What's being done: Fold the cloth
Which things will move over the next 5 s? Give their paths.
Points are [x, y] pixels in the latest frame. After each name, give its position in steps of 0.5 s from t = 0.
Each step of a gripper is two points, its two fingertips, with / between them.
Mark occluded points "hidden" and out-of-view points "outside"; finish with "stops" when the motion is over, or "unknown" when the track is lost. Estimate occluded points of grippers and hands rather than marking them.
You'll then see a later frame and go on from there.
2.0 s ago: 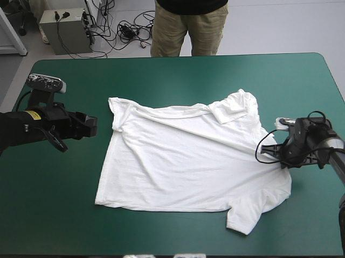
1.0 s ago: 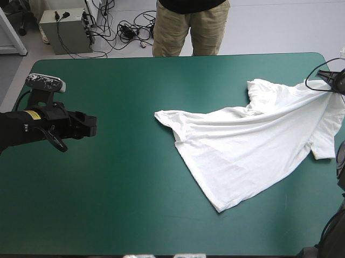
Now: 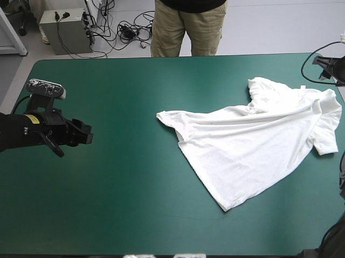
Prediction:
white T-shirt: [256, 136] [256, 136] [256, 136] [256, 136] [256, 136] [256, 136] [256, 136] [256, 136] [256, 136] [252, 131] [241, 116]
left gripper: [85, 142]/[82, 128] [85, 148]/[86, 133] [125, 123]/[130, 110] [151, 113]/[160, 103] [157, 116]/[164, 108] [162, 118]/[166, 113] [166, 120]/[168, 117] [167, 120]/[169, 118] [166, 121]/[168, 120] [155, 113]/[157, 111] [131, 91]/[133, 88]
right gripper: [321, 78]/[339, 85] [272, 122]/[287, 126] [257, 164]/[273, 167] [256, 168]/[272, 170] [248, 173]/[263, 179] [236, 183]/[248, 194] [224, 193]/[233, 209] [217, 199]/[225, 213] [221, 203]/[225, 210] [226, 183]/[228, 186] [238, 121]/[240, 123]

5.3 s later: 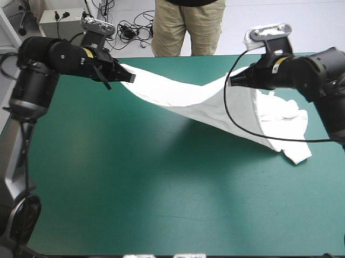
white T-shirt: [234, 108] [191, 87] [167, 73] [173, 71] [178, 63] [181, 60] [182, 78] [183, 95] [184, 116] [186, 140] [185, 144]
left gripper: [119, 79]/[121, 76] [70, 36]/[73, 34] [41, 11]/[44, 8] outside outside [122, 41]/[124, 39] [119, 85]/[121, 83] [116, 129]/[118, 127] [114, 172]/[115, 170] [111, 213]/[113, 210] [105, 227]/[112, 213]
right gripper: [251, 80]/[252, 82] [280, 33]/[281, 36] [297, 5]/[299, 8] outside outside [238, 40]/[239, 42] [240, 86]/[241, 88] [242, 131]/[244, 134] [246, 172]/[248, 174] [253, 202]/[254, 205] [249, 203]/[254, 215]

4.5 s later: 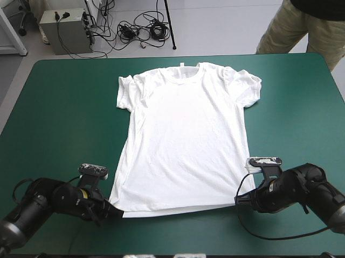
white T-shirt: [186, 139] [185, 144] [185, 145] [185, 145] [185, 145] [185, 145] [185, 145] [185, 145] [185, 145] [184, 144] [180, 128]
left gripper: [112, 212]/[113, 210] [105, 226]/[112, 213] [103, 190]/[113, 175] [108, 142]/[120, 135] [118, 123]/[134, 126] [125, 129]/[138, 132] [132, 130]/[135, 129] [132, 130]/[135, 129] [132, 129]/[134, 128] [130, 125]/[133, 124] [117, 97]/[119, 95]
right gripper: [253, 202]/[254, 205] [249, 203]/[254, 215] [250, 170]/[256, 186] [252, 142]/[258, 160] [253, 140]/[258, 159] [252, 134]/[261, 147] [248, 124]/[265, 126] [240, 128]/[255, 128] [234, 128]/[247, 128] [238, 123]/[243, 124] [249, 92]/[251, 93]

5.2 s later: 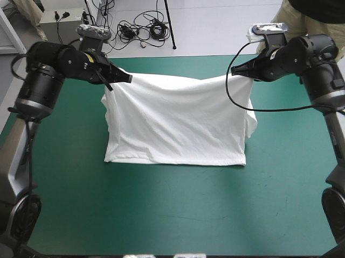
white T-shirt: [178, 119] [175, 91] [177, 81] [179, 72] [180, 93] [180, 122] [181, 151] [181, 156] stops
left gripper: [111, 83]/[113, 81] [91, 60]/[94, 57] [103, 61]/[106, 58] [116, 62]/[118, 60] [116, 99]/[120, 94] [112, 145]/[119, 136] [108, 190]/[118, 179] [94, 166]/[104, 151] [78, 143]/[98, 144] [88, 147]/[106, 150] [93, 155]/[108, 157]
right gripper: [253, 78]/[256, 79] [266, 55]/[268, 57] [257, 57]/[259, 58] [247, 58]/[249, 60] [247, 92]/[253, 94] [249, 135]/[259, 135] [251, 177]/[266, 176] [265, 149]/[277, 152] [269, 140]/[281, 143] stops

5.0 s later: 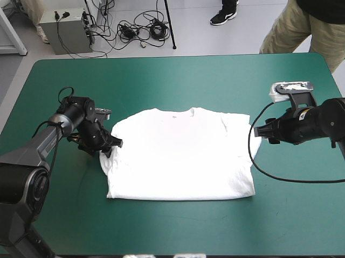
left gripper: [93, 155]/[108, 157] [101, 156]/[106, 156] [104, 146]/[107, 145] [129, 147]/[132, 146] [130, 142]/[141, 141] [122, 139]/[138, 136] [112, 143]/[127, 133] [101, 147]/[112, 133] [99, 148]/[108, 133] stops
right gripper: [269, 140]/[281, 143] [272, 141]/[284, 144] [272, 141]/[285, 145] [272, 141]/[285, 145] [273, 141]/[285, 145] [271, 139]/[285, 142] [266, 134]/[284, 137] [256, 139]/[272, 140] [258, 142]/[263, 142] [252, 131]/[255, 131] [223, 139]/[226, 139]

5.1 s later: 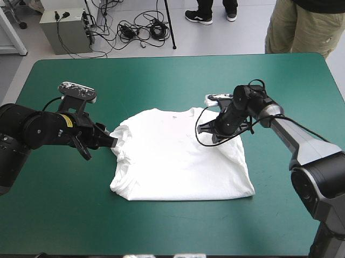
white T-shirt: [180, 156] [180, 156] [180, 156] [180, 156] [180, 156] [180, 156] [180, 156] [180, 156] [179, 156] [175, 152] [174, 135]
left gripper: [98, 148]/[107, 132] [98, 148]/[107, 132] [97, 151]/[104, 135] [108, 177]/[116, 161] [113, 187]/[120, 176] [116, 190]/[120, 185] [118, 191]/[120, 189] [118, 191]/[120, 189] [118, 191]/[120, 189] [106, 185]/[108, 183] [105, 151]/[107, 149]
right gripper: [215, 142]/[217, 142] [202, 148]/[216, 148] [227, 131]/[243, 130] [241, 134]/[258, 134] [244, 135]/[262, 136] [242, 136]/[260, 137] [240, 155]/[258, 157] [244, 190]/[260, 192] [245, 198]/[249, 198] [243, 183]/[246, 183] [243, 150]/[245, 151]

